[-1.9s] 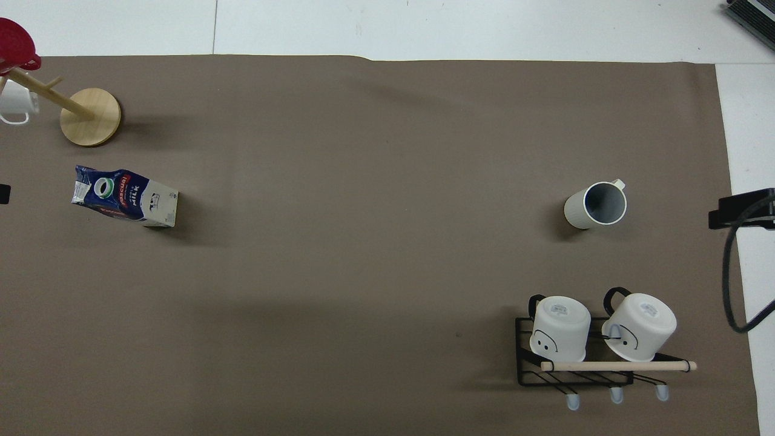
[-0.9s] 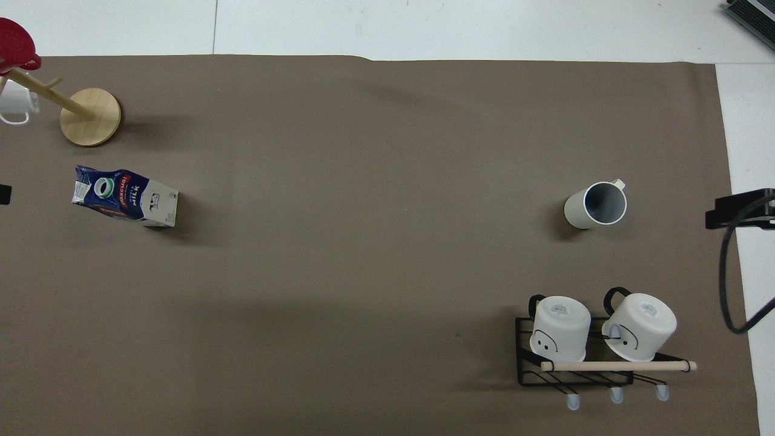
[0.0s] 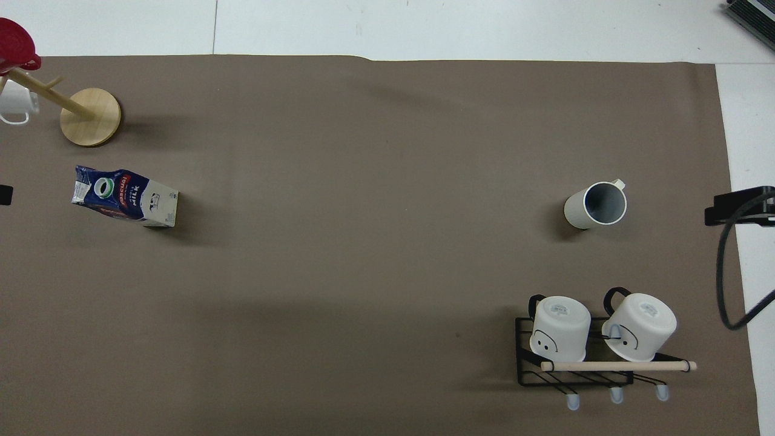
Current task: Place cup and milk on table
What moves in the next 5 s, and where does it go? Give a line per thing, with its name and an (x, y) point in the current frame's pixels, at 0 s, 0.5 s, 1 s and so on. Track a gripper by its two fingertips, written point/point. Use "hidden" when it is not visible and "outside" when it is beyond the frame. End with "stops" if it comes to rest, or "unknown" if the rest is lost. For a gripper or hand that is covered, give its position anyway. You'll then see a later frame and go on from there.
white cup with grey inside: (596, 205) (596, 205) (596, 205) (596, 205) (596, 205) (596, 205) (591, 203) (568, 194) (507, 197) hidden hidden
robot's right gripper: outside/(721, 213) outside/(707, 203) (658, 188)/(603, 187) (623, 193)/(575, 195) (612, 202)/(567, 206) (604, 203)/(568, 208) (587, 199)/(585, 199) (562, 182)/(560, 182) (500, 186)/(498, 186) (431, 196)/(429, 196) (402, 204)/(400, 204)

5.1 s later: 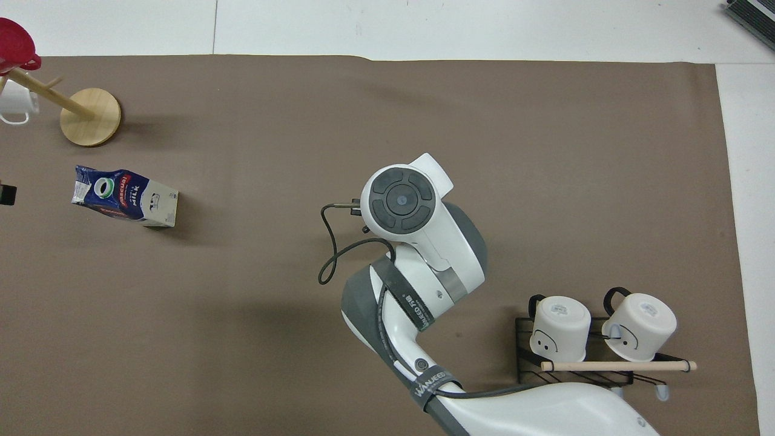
robot's left gripper: (6, 193)/outside (6, 193)/outside (6, 193)/outside (6, 193)/outside (6, 193)/outside (10, 191)/outside (44, 183)/outside (81, 180)/(20, 175) (92, 172)/(34, 167) (94, 167)/(37, 163) (100, 166)/(46, 162)
robot's right gripper: (396, 207)/(394, 206) (383, 212)/(381, 211) (386, 216)/(377, 216) (411, 208)/(365, 207) (490, 195)/(436, 188) (597, 207)/(536, 201) (716, 199)/(652, 190) (751, 193)/(683, 181) outside/(743, 186) outside/(773, 213) outside/(741, 219)

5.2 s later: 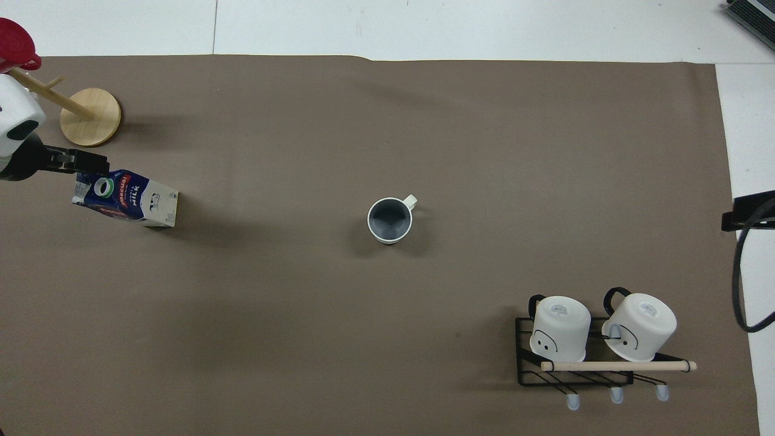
blue and white milk carton: (126, 196) (126, 196) (125, 196) (128, 194) (184, 191) (261, 196) (314, 207) (318, 209) stops
robot's left gripper: (105, 167)/(51, 163) (128, 178)/(77, 173) (130, 182)/(79, 177) (125, 184)/(97, 181) (172, 171)/(144, 170) (279, 188)/(250, 188) (322, 197)/(294, 198) (334, 199)/(295, 200) (337, 188)/(284, 190) (257, 192)/(195, 193) (107, 184)/(38, 180)
robot's right gripper: outside/(739, 219) outside/(734, 217) outside/(740, 211) outside/(732, 206) outside/(737, 206) outside/(729, 199) stops

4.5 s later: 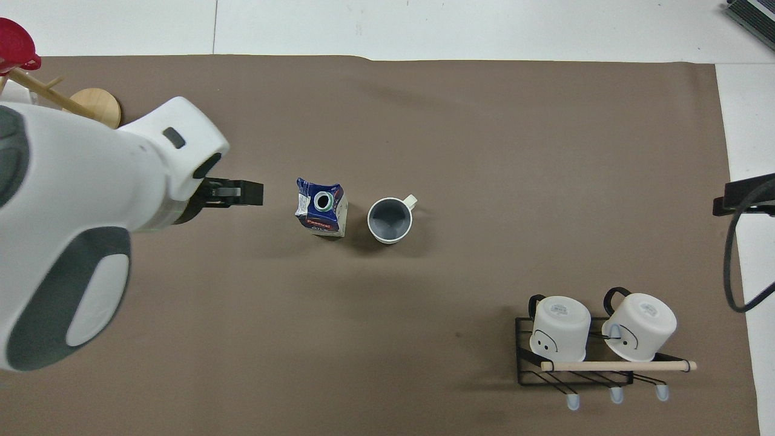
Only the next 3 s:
robot's left gripper: (249, 192)/(187, 192) (98, 183)/(27, 179) (49, 184)/outside (48, 189)/outside (47, 191)/outside (44, 191)/outside (50, 190)/outside

